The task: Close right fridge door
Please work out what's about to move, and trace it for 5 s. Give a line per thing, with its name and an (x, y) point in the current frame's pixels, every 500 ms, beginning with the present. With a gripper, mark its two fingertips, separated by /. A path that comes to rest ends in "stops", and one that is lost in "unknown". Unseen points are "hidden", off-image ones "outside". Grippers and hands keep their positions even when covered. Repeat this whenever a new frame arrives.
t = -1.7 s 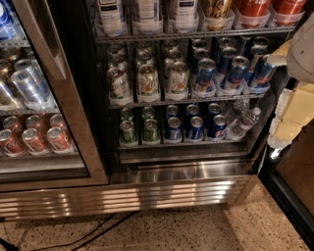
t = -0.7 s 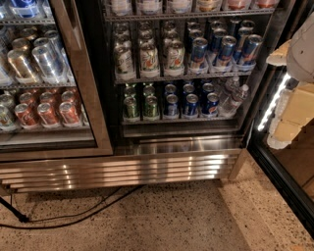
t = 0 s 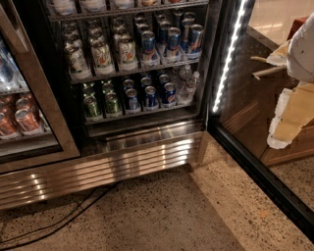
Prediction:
glass fridge door with steel frame: (269, 98) (253, 89) (245, 81) (181, 70) (162, 71) (150, 76) (109, 79) (111, 83) (113, 88) (114, 90) (114, 90)
right gripper: (268, 61)/(275, 147) (269, 61)/(276, 147) (268, 61)/(275, 147) (268, 61)/(275, 147) (269, 61)/(275, 147) (269, 61)/(276, 146) (269, 61)/(276, 146) (269, 60)/(275, 145) (268, 59)/(274, 145) (267, 63)/(271, 140) (263, 74)/(266, 129)

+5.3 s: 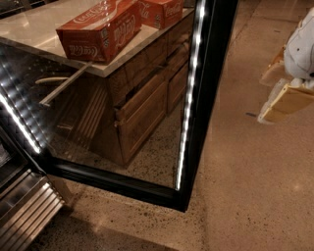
right gripper: (261, 82)/(262, 122) (261, 100)/(262, 105) (264, 85)/(265, 120) (267, 67)/(269, 138) (270, 59)/(273, 145) (265, 77)/(266, 129) (261, 101)/(262, 109) (260, 99)/(262, 103) (258, 94)/(261, 98) (271, 70)/(275, 74) (277, 60)/(280, 64)

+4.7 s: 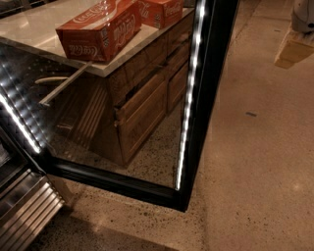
glass fridge door with steel frame: (114, 90) (114, 90) (114, 90) (114, 90) (114, 90) (114, 90) (114, 90) (114, 90) (133, 89) (174, 91) (204, 93)
right gripper: (276, 62)/(279, 66) (278, 59)/(281, 63) (278, 62)/(282, 66) (261, 54)/(265, 59) (254, 50)/(258, 54) (246, 49)/(250, 53) (226, 51)/(230, 55) (216, 51)/(220, 56) (210, 53)/(214, 57) (207, 55)/(210, 59) (206, 56)/(210, 59)

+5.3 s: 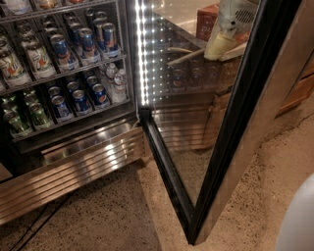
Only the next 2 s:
glass fridge door with steel frame: (212, 93) (188, 90) (164, 87) (184, 81) (184, 82)
right gripper: (206, 56)/(210, 59) (208, 58)/(211, 62) (210, 60)/(213, 64) (206, 59)/(210, 62) (207, 60)/(210, 63)

